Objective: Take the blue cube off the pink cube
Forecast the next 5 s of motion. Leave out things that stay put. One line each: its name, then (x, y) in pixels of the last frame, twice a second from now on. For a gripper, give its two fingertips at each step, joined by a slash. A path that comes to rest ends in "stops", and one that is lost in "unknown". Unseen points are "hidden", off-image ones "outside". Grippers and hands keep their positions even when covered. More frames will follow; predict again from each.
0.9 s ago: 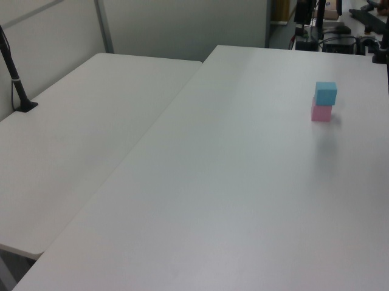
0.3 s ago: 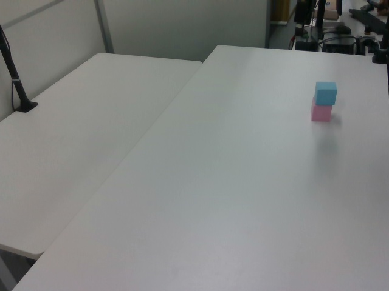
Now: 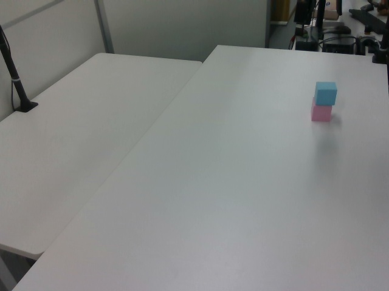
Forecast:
blue cube: (325, 93) (325, 93) (325, 93) (325, 93) (325, 93) (326, 90) (308, 105) (292, 126) stops
gripper: (306, 25)/(298, 36) (312, 27)/(311, 39) (332, 47)/(336, 57) (331, 73)/(334, 83) (328, 83)/(330, 93) (328, 84)/(329, 90) (311, 97)/(311, 104) (295, 119)/(293, 128) (295, 110)/(292, 125) (309, 51)/(303, 64) (309, 31)/(302, 43)

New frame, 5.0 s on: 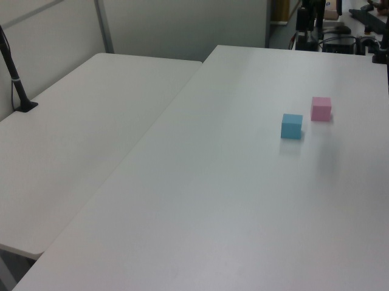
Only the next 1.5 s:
gripper: (309, 31)/(302, 43) (306, 28)/(302, 39) (305, 26)/(297, 34) (306, 24)/(297, 32)

